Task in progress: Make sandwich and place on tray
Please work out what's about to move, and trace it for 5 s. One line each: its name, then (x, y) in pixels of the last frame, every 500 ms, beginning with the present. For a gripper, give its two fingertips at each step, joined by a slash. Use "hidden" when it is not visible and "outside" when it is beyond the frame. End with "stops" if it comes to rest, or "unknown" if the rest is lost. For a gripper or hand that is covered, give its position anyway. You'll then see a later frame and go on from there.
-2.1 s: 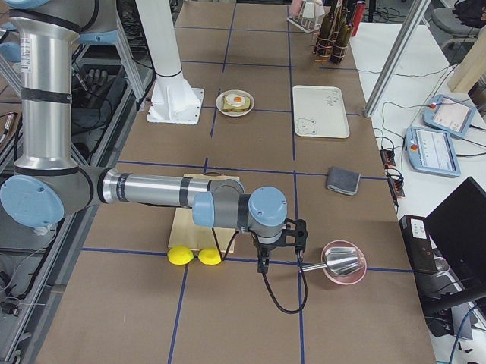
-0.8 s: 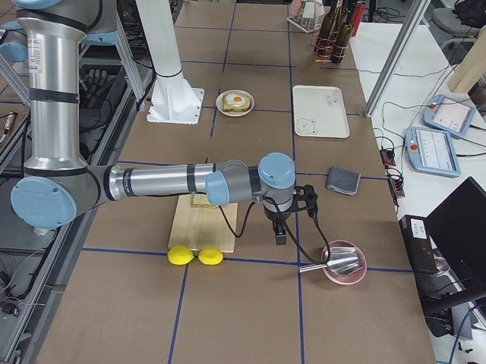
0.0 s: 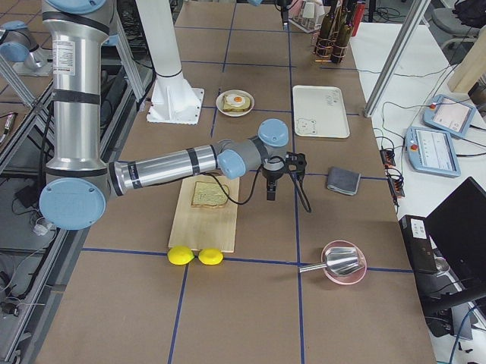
top bread slice: (210, 195) (210, 195) (210, 195) (210, 196) (209, 198) (208, 199) (207, 199) (211, 191) (216, 183) (222, 169) (238, 134)
robot's left gripper: (282, 28)/(283, 32) (272, 44)/(275, 47) (266, 54)/(270, 57) stops
robot's right gripper: (272, 176)/(270, 197) (242, 182)/(238, 202) (219, 187)/(215, 207) (212, 197)/(209, 214) (209, 202)/(207, 216) (210, 198)/(208, 211) (210, 199)/(208, 210) (209, 204)/(209, 206) (212, 195)/(212, 197) (224, 171)/(224, 173) (244, 138)/(244, 140)

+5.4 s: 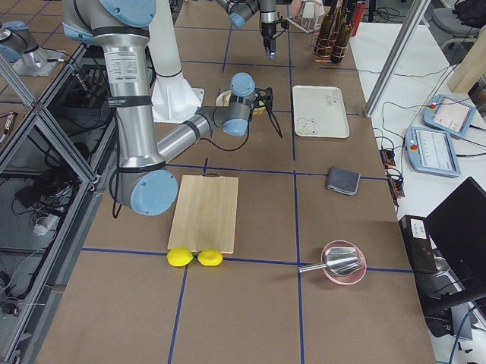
top bread slice: (249, 108) (242, 101) (236, 95) (236, 97) (236, 97) (236, 97) (236, 97) (236, 97) (236, 97) (236, 97) hidden
robot's left gripper: (266, 57)/(270, 61) (266, 57)/(270, 61) (266, 58)/(270, 62) (267, 59)/(271, 63) (263, 64)/(267, 68) (250, 77)/(253, 81) (241, 86)/(243, 89) (236, 90)/(237, 93) (233, 92)/(233, 95) stops
robot's right gripper: (250, 112)/(250, 113) (239, 98)/(239, 99) (237, 99)/(237, 100) (238, 100)/(238, 101) (241, 94)/(241, 106) (251, 93)/(249, 108) (260, 100)/(258, 115) (261, 105)/(260, 120) stops

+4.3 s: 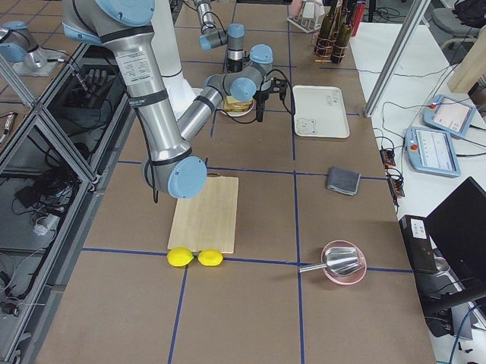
top bread slice: (236, 97) hidden hidden hidden hidden hidden (315, 95) stops
round white plate: (235, 103) hidden hidden hidden hidden hidden (314, 104) stops
bread slice with fried egg: (236, 102) hidden hidden hidden hidden hidden (313, 103) stops
robot's left gripper: (233, 93)/(233, 95) (232, 93)/(232, 94) (231, 89)/(231, 90) (240, 89)/(240, 89) (266, 91)/(266, 91) (291, 93)/(292, 93) (299, 99)/(299, 99) (300, 99)/(301, 99) (296, 90)/(306, 92) (285, 70)/(294, 74) (280, 40)/(283, 47)
robot's right gripper: (261, 105)/(260, 121) (261, 106)/(260, 121) (262, 108)/(261, 124) (258, 123)/(259, 139) (257, 139)/(259, 156) (258, 150)/(261, 168) (259, 152)/(262, 171) (260, 152)/(263, 170) (260, 152)/(263, 171) (263, 162)/(265, 181) (266, 197)/(273, 219)

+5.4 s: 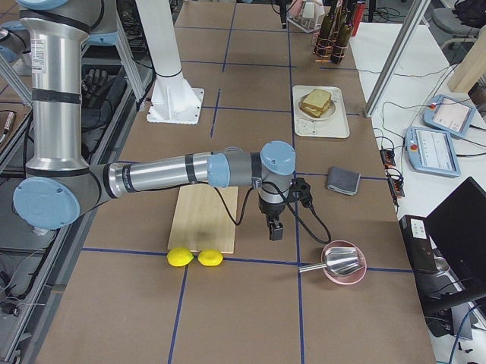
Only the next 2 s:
robot's left gripper: (283, 20)/(283, 28) outside/(276, 3) outside outside outside
robot's right gripper: (265, 213)/(272, 237) (263, 221)/(267, 247) (263, 226)/(266, 252) (264, 225)/(266, 252) (262, 228)/(262, 256)

